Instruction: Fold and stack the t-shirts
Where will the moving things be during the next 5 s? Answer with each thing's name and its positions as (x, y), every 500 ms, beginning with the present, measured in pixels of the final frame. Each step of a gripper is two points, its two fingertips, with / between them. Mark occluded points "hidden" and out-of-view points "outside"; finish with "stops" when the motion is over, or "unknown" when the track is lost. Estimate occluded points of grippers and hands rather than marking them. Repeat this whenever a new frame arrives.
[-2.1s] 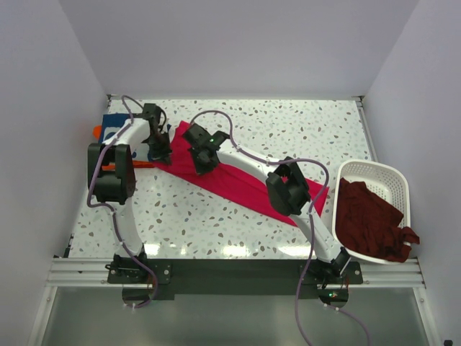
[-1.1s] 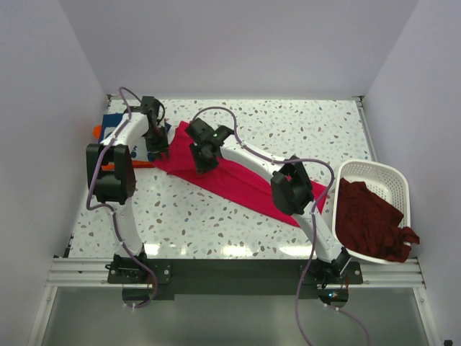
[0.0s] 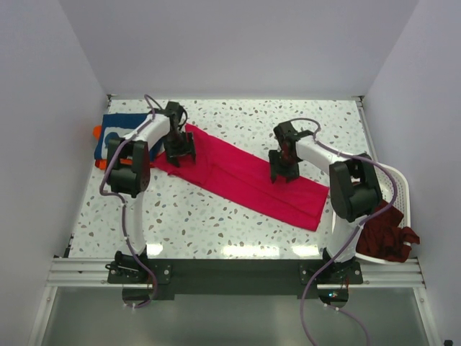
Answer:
bright red t-shirt: (240, 179) (244, 177) (249, 176) (249, 176) (249, 175) (248, 175) (241, 175) (234, 174) stops
robot's left gripper: (181, 167)/(195, 163) (186, 161)/(200, 157) (202, 137)/(215, 135) (213, 123)/(227, 122) (213, 131)/(228, 130) (216, 153)/(230, 152) (213, 149)/(227, 148) (209, 144)/(225, 143) (193, 170)/(213, 171) (191, 228)/(211, 226) (195, 242)/(213, 241)
robot's right gripper: (273, 182)/(285, 182) (275, 188)/(287, 188) (267, 200)/(279, 199) (249, 203)/(261, 202) (254, 201)/(266, 199) (255, 209)/(267, 207) (238, 215)/(249, 212) (228, 216)/(240, 214) (245, 225)/(260, 223) (256, 240)/(270, 238) (251, 243)/(265, 240)

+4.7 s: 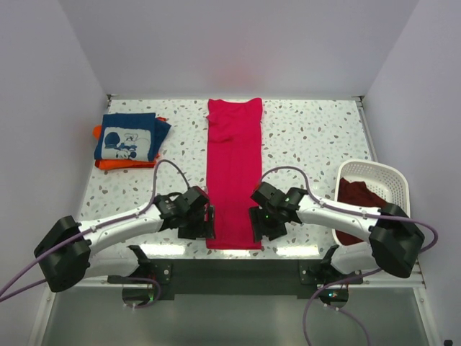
robot's left gripper: (196, 237)/(214, 237) (195, 244)/(211, 243) (198, 244)/(208, 244) (204, 245)/(205, 244) (206, 245)/(206, 245) (205, 245)/(205, 245) (202, 241)/(214, 240) (198, 246)/(211, 245) (198, 248)/(208, 247) (205, 247)/(208, 247) (207, 244)/(207, 244)
robot's right gripper: (254, 242)/(268, 239) (250, 245)/(264, 242) (251, 244)/(263, 241) (255, 243)/(259, 242) (266, 247)/(269, 247) (267, 248)/(273, 247) (255, 246)/(265, 245) (259, 247)/(269, 246) (260, 248)/(269, 248) (261, 249)/(267, 248) (262, 245)/(262, 245)

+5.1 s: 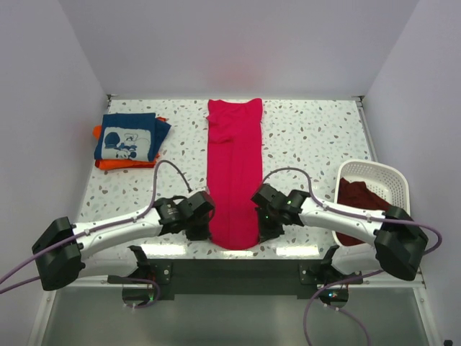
bright red t-shirt: (234, 173) (234, 164) (234, 156) (234, 149) stops
robot's left gripper: (210, 238)/(210, 238) (208, 217)/(208, 217) (208, 185)/(208, 185) (210, 157)/(210, 157) (209, 153)/(209, 153) (197, 139)/(215, 136) (191, 171)/(209, 169) (189, 184)/(207, 181) (190, 184)/(207, 182) (192, 187)/(206, 186) (200, 190)/(214, 189)
robot's right gripper: (259, 240)/(259, 240) (257, 216)/(257, 216) (255, 191)/(255, 191) (255, 164)/(255, 164) (259, 158)/(259, 158) (252, 142)/(267, 146) (258, 166)/(272, 170) (255, 184)/(266, 186) (258, 190)/(268, 192) (259, 192)/(264, 193) (259, 192)/(263, 193)

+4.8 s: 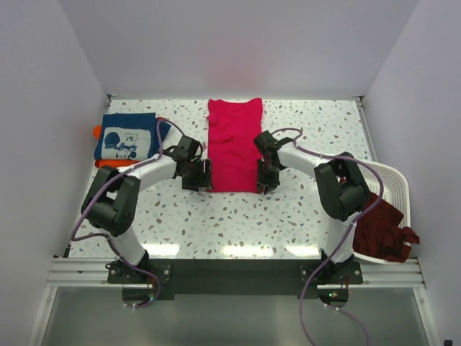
bright red t-shirt: (234, 146) (234, 146) (234, 146) (233, 153) (240, 175) (244, 183) (242, 177) (241, 172) (243, 163) (245, 156) (245, 156)
robot's left gripper: (198, 190)/(212, 189) (205, 190)/(213, 190) (211, 192)/(211, 192) (210, 200)/(210, 200) (212, 220)/(212, 220) (215, 220)/(215, 220) (211, 189)/(211, 189) (211, 163)/(211, 163) (216, 148)/(216, 148) (204, 127)/(225, 124) (205, 146)/(224, 142)
robot's right gripper: (259, 192)/(264, 193) (259, 192)/(263, 193) (260, 192)/(260, 192) (264, 196)/(264, 196) (274, 217)/(274, 217) (279, 218)/(279, 218) (272, 185)/(272, 185) (270, 162)/(270, 162) (270, 150)/(270, 150) (267, 133)/(287, 137) (259, 141)/(275, 144)

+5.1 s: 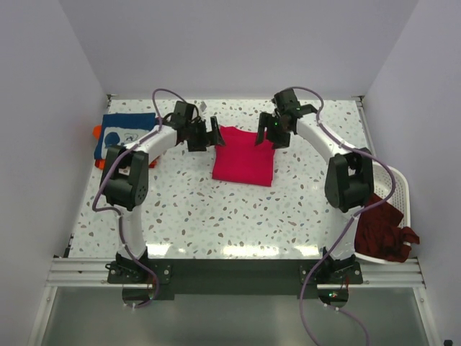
bright red t-shirt: (245, 156) (245, 156) (245, 156) (246, 158) (246, 159) (229, 152) (192, 138) (150, 130) (134, 128) (133, 138) (133, 138)
robot's left gripper: (207, 149)/(225, 145) (212, 152)/(227, 147) (213, 155)/(228, 150) (230, 159)/(245, 157) (239, 160)/(240, 160) (224, 149)/(224, 149) (185, 130)/(185, 130) (142, 123)/(143, 123) (123, 121)/(123, 121) (98, 125)/(119, 117) (100, 123)/(127, 118)
robot's right gripper: (256, 144)/(271, 147) (253, 159)/(268, 163) (255, 164)/(269, 167) (255, 164)/(268, 167) (254, 166)/(267, 169) (252, 166)/(271, 169) (254, 174)/(273, 176) (255, 176)/(274, 177) (257, 178)/(276, 180) (258, 178)/(278, 179) (260, 171)/(280, 172)

